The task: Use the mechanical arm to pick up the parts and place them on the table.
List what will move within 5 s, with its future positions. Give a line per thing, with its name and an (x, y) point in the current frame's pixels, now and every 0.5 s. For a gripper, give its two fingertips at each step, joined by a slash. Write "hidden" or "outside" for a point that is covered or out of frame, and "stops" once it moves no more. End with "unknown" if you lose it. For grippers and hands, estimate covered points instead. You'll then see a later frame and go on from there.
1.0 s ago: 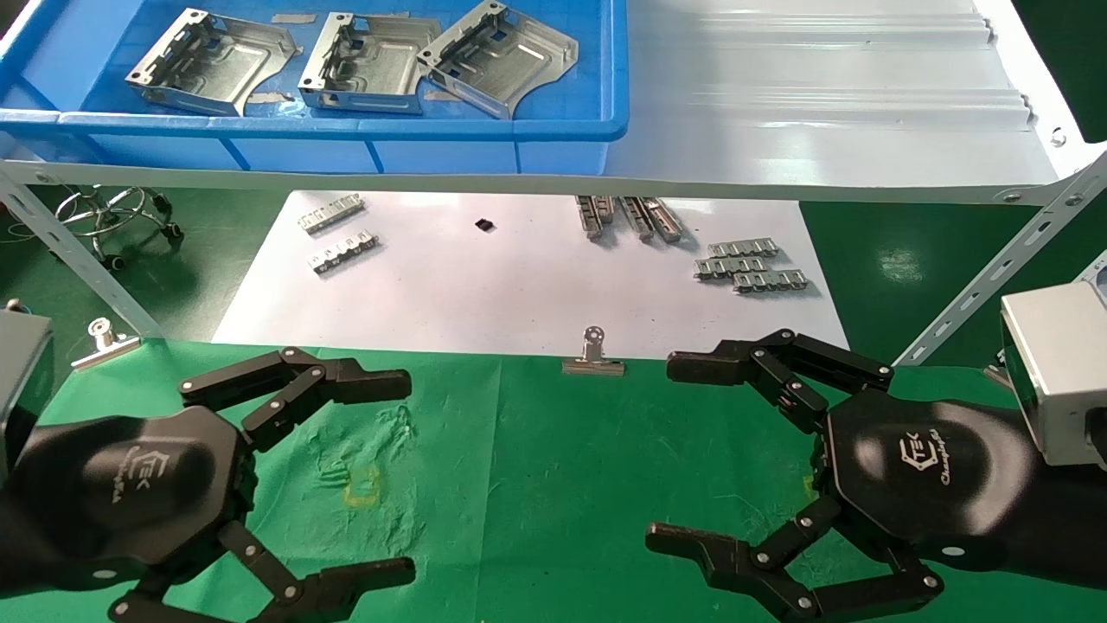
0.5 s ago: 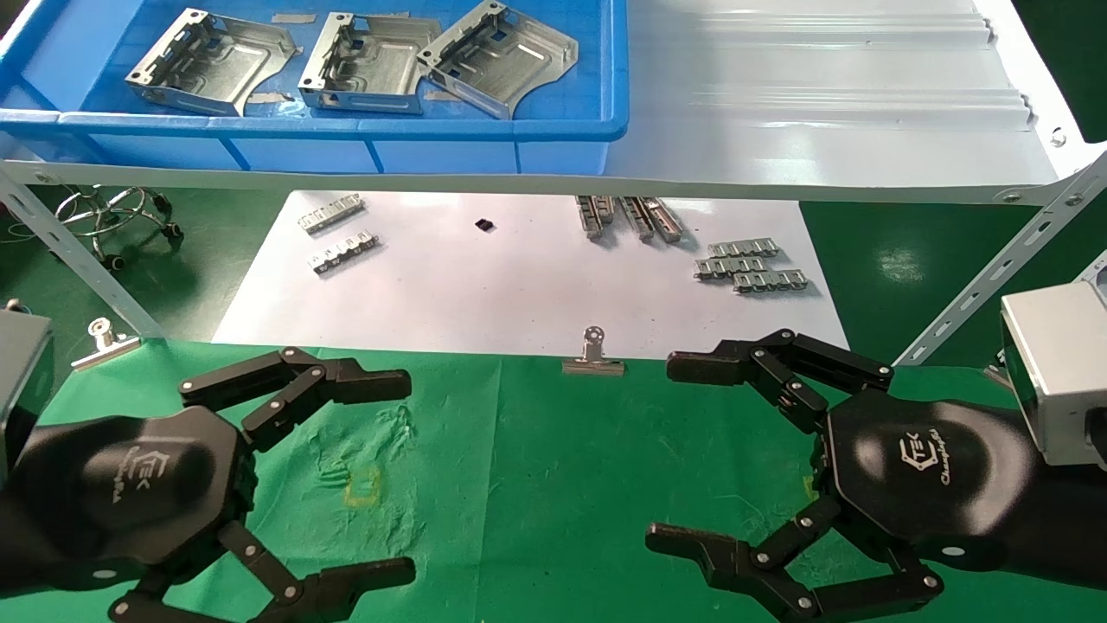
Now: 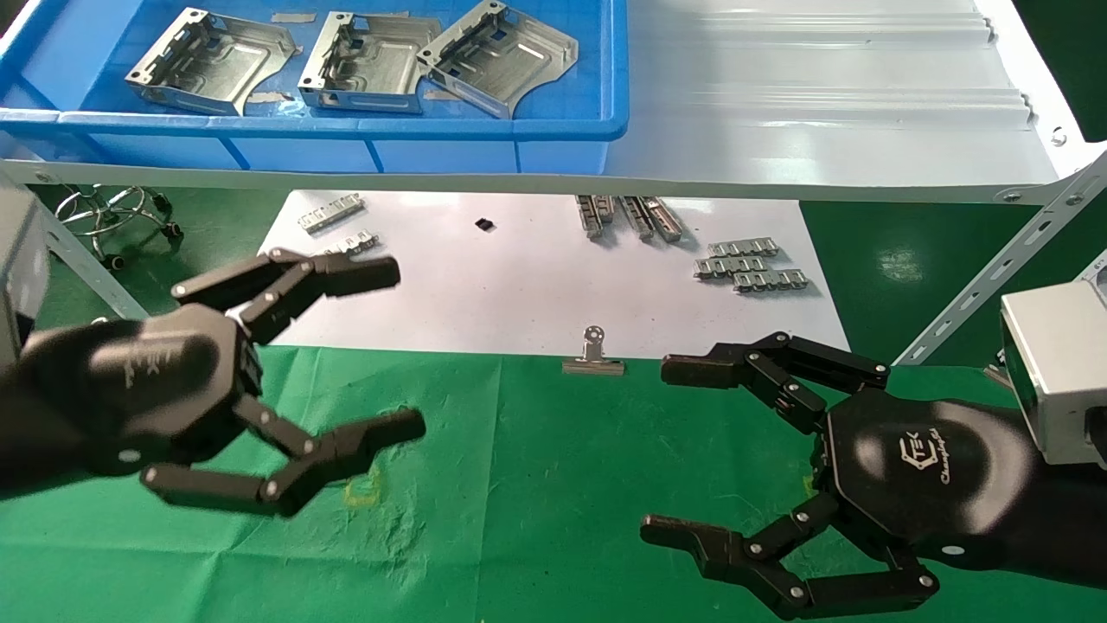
silver metal bracket: (211, 62) (211, 62) (211, 62) (211, 62) (211, 62) (211, 62) (211, 62) (210, 40) (208, 17) (241, 95) (326, 322)
robot's left gripper: (390, 414)/(373, 292) (375, 154)/(327, 90) (287, 48)/(222, 9) (240, 22)/outside (205, 45)/(134, 19) (195, 65)/(124, 39) (197, 78)/(137, 55) (190, 75)/(156, 62) (174, 35)/(161, 31) (228, 6)/outside (318, 216)/(315, 200)
robot's right gripper: (599, 538)/(614, 382) (587, 511)/(599, 399) (578, 473)/(584, 427) (578, 455)/(580, 444) stops

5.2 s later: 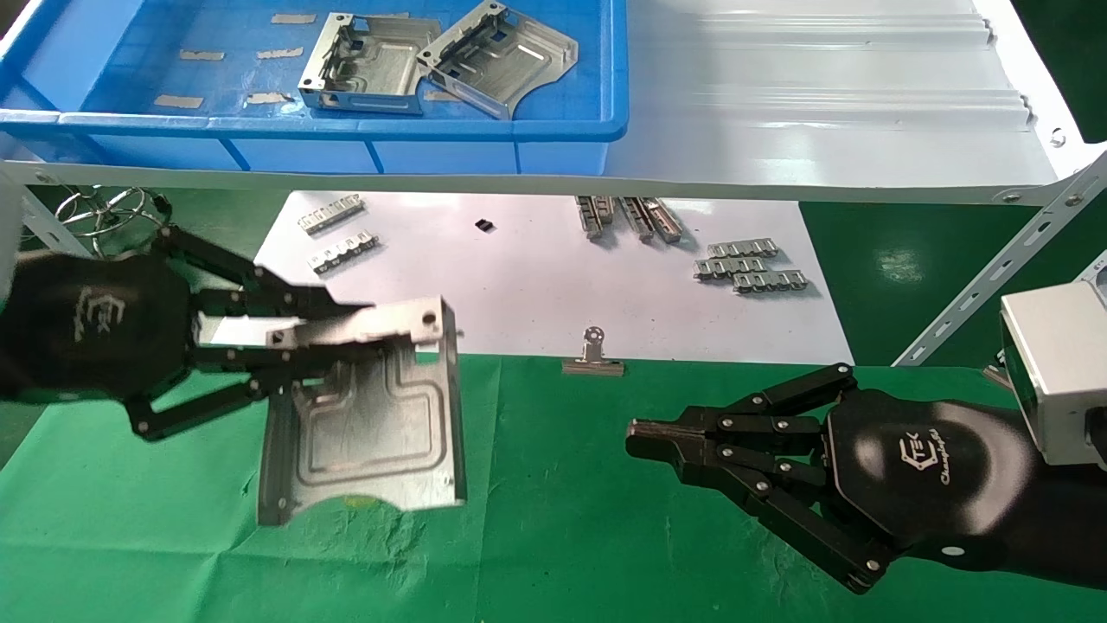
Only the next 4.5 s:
silver metal bracket: (360, 414) (315, 533) (336, 508) (353, 493) stops
robot's left gripper: (334, 338)/(333, 321) (314, 481)/(316, 467) (330, 477)/(331, 466) (346, 464)/(347, 453) (353, 464)/(355, 442) (365, 484)/(366, 425) (376, 500)/(374, 407) (383, 517)/(380, 404) (380, 550)/(381, 415) (370, 592)/(378, 432)
robot's right gripper: (578, 454)/(580, 445) (578, 454)/(580, 445) (578, 454)/(580, 445) (578, 454)/(580, 445) (578, 454)/(580, 445) (578, 454)/(580, 445) (578, 464)/(582, 436) (582, 496)/(592, 409) (595, 530)/(609, 387) (602, 542)/(617, 379)

